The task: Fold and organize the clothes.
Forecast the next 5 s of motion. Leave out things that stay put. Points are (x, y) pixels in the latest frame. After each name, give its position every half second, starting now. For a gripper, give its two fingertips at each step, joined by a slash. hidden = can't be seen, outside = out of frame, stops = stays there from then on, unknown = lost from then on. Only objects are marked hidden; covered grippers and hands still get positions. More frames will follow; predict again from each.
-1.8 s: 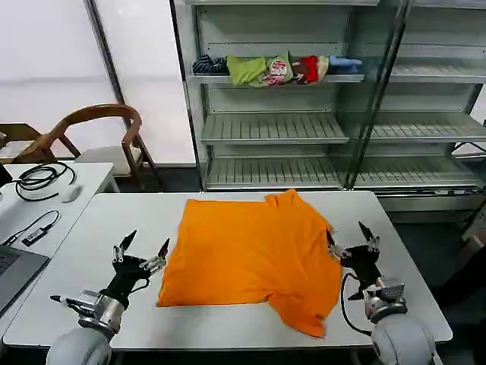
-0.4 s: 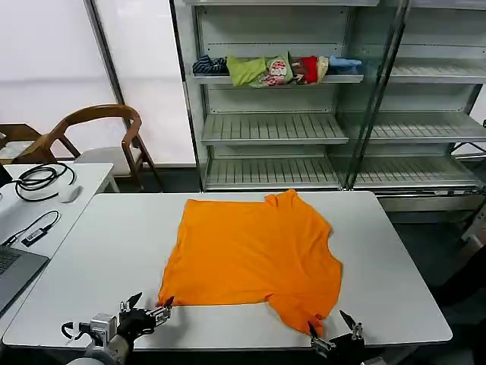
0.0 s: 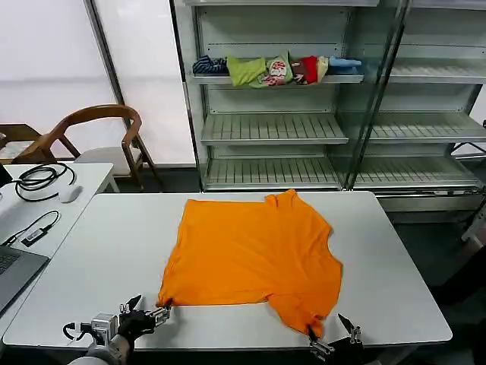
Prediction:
orange T-shirt: (254, 257) (254, 257) (253, 257) (253, 255) (253, 248) (253, 240) (253, 237) stops
robot's left gripper: (144, 297)/(171, 299) (157, 300)/(158, 300) (160, 301)/(161, 301) (162, 291)/(163, 291) (165, 265)/(166, 265) (173, 248)/(174, 248) (175, 243)/(176, 243) (165, 243)/(186, 242) (164, 240)/(186, 239) (156, 239)/(178, 240) (161, 253)/(184, 254)
robot's right gripper: (304, 324)/(331, 314) (315, 323)/(315, 323) (309, 323)/(309, 323) (313, 299)/(313, 299) (314, 266)/(314, 266) (310, 249)/(310, 249) (306, 243)/(306, 243) (294, 243)/(317, 236) (297, 241)/(320, 234) (307, 245)/(331, 239) (313, 263)/(338, 258)

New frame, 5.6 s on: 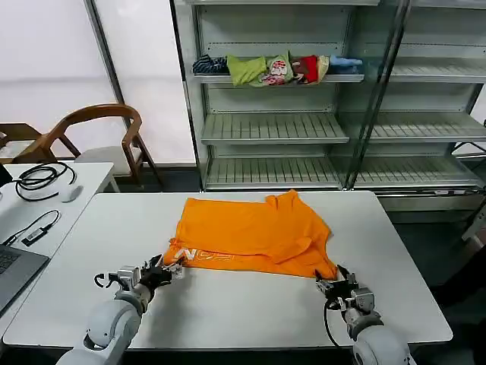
orange T-shirt: (253, 236) (253, 236) (252, 239) (250, 254) (249, 267) (248, 275) stops
robot's left gripper: (173, 257)/(174, 257) (174, 261)/(174, 261) (172, 263)/(172, 264) (167, 282)/(167, 282) (162, 299)/(162, 299) (146, 309)/(173, 314) (141, 295)/(169, 302) (144, 269)/(170, 275) (155, 246)/(179, 251) (163, 234)/(185, 238) (161, 230)/(182, 234)
robot's right gripper: (323, 267)/(323, 267) (322, 269)/(322, 269) (323, 271)/(323, 271) (327, 287)/(327, 287) (330, 306)/(330, 306) (316, 320)/(344, 311) (320, 302)/(348, 293) (315, 258)/(342, 252) (301, 222)/(325, 218) (290, 210)/(312, 207) (284, 216)/(305, 213)

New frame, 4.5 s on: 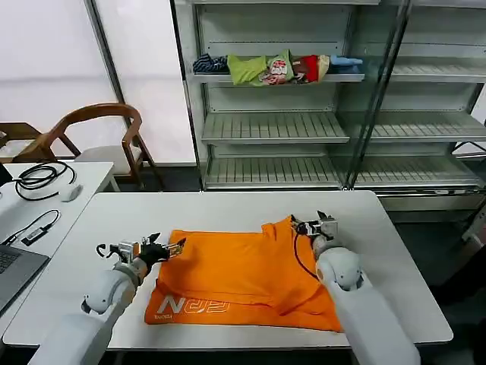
orange T-shirt: (248, 278) (248, 278) (248, 278) (247, 277) (246, 277) (245, 276) (244, 278) (243, 283) (242, 288) (241, 291) (241, 293)
robot's left gripper: (163, 234)/(185, 238) (161, 230)/(182, 234) (173, 232)/(173, 232) (175, 234)/(176, 234) (177, 233)/(178, 233) (175, 231)/(176, 231) (173, 239)/(174, 240) (168, 248)/(169, 248) (165, 257)/(166, 257) (165, 267)/(166, 267) (166, 269)/(167, 269)
robot's right gripper: (290, 210)/(312, 207) (284, 216)/(305, 213) (289, 216)/(297, 215) (289, 218)/(289, 218) (288, 218)/(288, 218) (291, 216)/(291, 216) (298, 222)/(298, 222) (302, 239)/(302, 239) (305, 249)/(305, 249) (306, 262)/(306, 262) (307, 267)/(307, 267)

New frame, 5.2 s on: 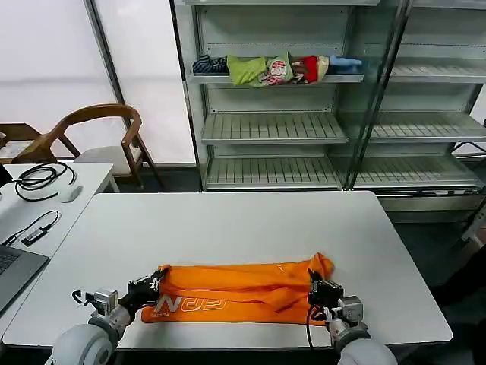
orange T-shirt: (241, 293) (241, 293) (241, 293) (241, 293) (242, 293) (241, 292) (225, 290) (228, 287) (247, 286) (253, 287) (253, 288)
robot's left gripper: (155, 267)/(178, 273) (152, 265)/(176, 272) (150, 273)/(176, 274) (146, 281)/(173, 280) (161, 286)/(162, 286) (165, 286)/(165, 286) (138, 269)/(139, 269) (162, 258)/(163, 258) (217, 259)/(218, 259) (252, 262)/(253, 262) (252, 259)/(277, 266)
robot's right gripper: (294, 271)/(320, 266) (300, 270)/(327, 264) (316, 261)/(345, 256) (324, 256)/(354, 252) (325, 255)/(355, 251) (325, 256)/(354, 251) (323, 255)/(352, 251) (332, 256)/(362, 252) (350, 256)/(382, 253) (358, 258)/(391, 256) (359, 258)/(392, 255)

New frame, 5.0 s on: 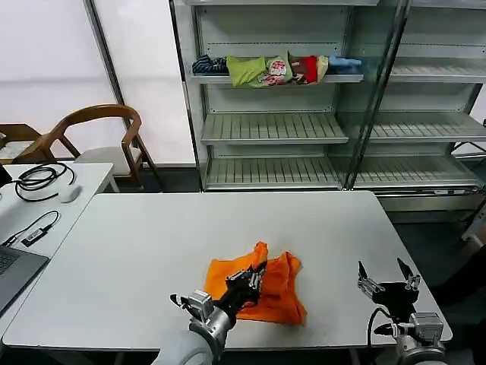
orange T-shirt: (253, 288) (253, 289) (253, 290) (253, 290) (253, 290) (253, 290) (250, 288) (245, 287) (225, 284) (193, 282) (161, 279)
robot's left gripper: (252, 259)/(277, 266) (248, 244)/(274, 251) (201, 254)/(227, 258) (196, 268)/(222, 271) (199, 274)/(224, 276) (207, 277)/(220, 278) (218, 285)/(218, 285) (216, 280)/(217, 280) (180, 266)/(181, 266) (88, 252)/(89, 252) (93, 235)/(93, 235)
robot's right gripper: (359, 258)/(392, 255) (355, 253)/(387, 250) (350, 244)/(381, 241) (353, 245)/(386, 242) (352, 246)/(384, 243) (352, 246)/(384, 243) (353, 246)/(385, 243) (353, 244)/(385, 242) (347, 242)/(379, 239) (340, 234)/(371, 231) (346, 236)/(377, 233)

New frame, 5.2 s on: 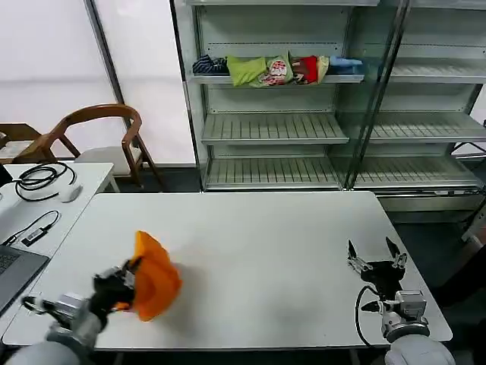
orange T-shirt: (148, 278) (185, 276) (203, 272) (211, 276) (223, 282) stops
robot's left gripper: (134, 256)/(135, 256) (200, 259)/(201, 260) (207, 244)/(208, 244) (240, 259)/(268, 257) (243, 236)/(270, 235) (157, 213)/(186, 218) (122, 217)/(152, 224) (122, 217)/(151, 226) (123, 211)/(152, 219) stops
robot's right gripper: (349, 238)/(381, 235) (353, 236)/(385, 233) (358, 234)/(391, 231) (364, 232)/(397, 229) (357, 230)/(391, 226) (345, 227)/(377, 223) (333, 225)/(363, 220) (324, 227)/(353, 221) (322, 223)/(351, 217) (319, 222)/(347, 216) (320, 217)/(348, 211)

